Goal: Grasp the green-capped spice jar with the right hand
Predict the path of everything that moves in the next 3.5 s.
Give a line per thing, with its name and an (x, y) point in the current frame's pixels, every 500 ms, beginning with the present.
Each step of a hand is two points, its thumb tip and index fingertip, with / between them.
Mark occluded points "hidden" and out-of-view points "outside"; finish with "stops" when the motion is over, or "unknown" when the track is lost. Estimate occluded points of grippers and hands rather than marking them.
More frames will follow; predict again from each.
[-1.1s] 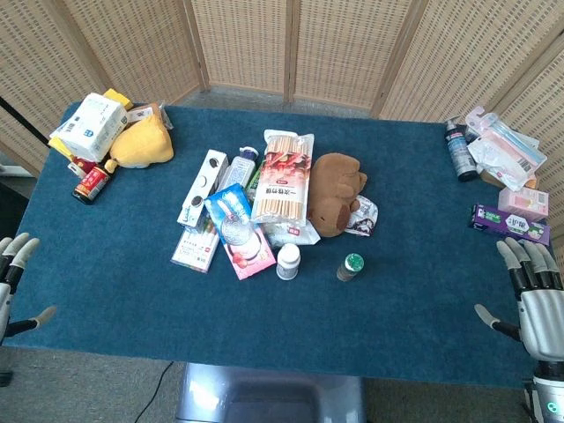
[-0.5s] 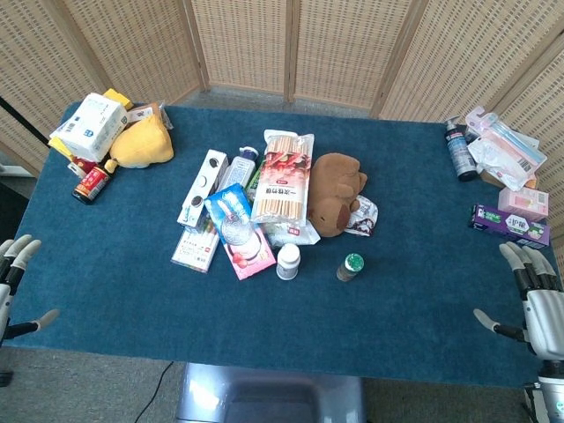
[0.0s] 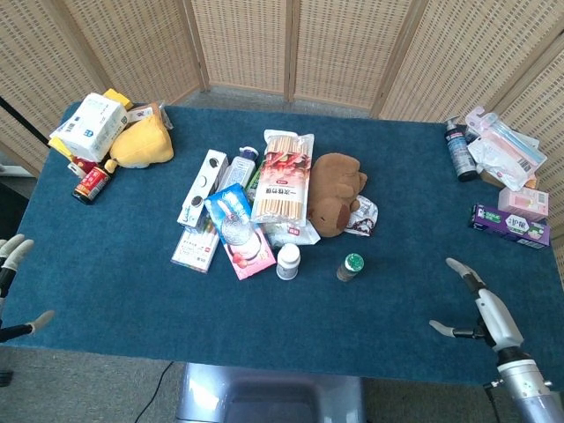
left robot hand: (53, 312)/(33, 241) (53, 313)/(32, 242) (48, 313)/(26, 241) (49, 312)/(28, 241) (48, 312)/(26, 241) (45, 311)/(21, 241) (41, 311)/(15, 241) (40, 311)/(13, 240)
right robot hand: (431, 323)/(448, 260) (392, 308)/(406, 248) (363, 300)/(377, 243) (345, 294)/(362, 240) (339, 290)/(357, 236) (330, 283)/(348, 231) (330, 278)/(341, 253) (330, 274)/(342, 261)

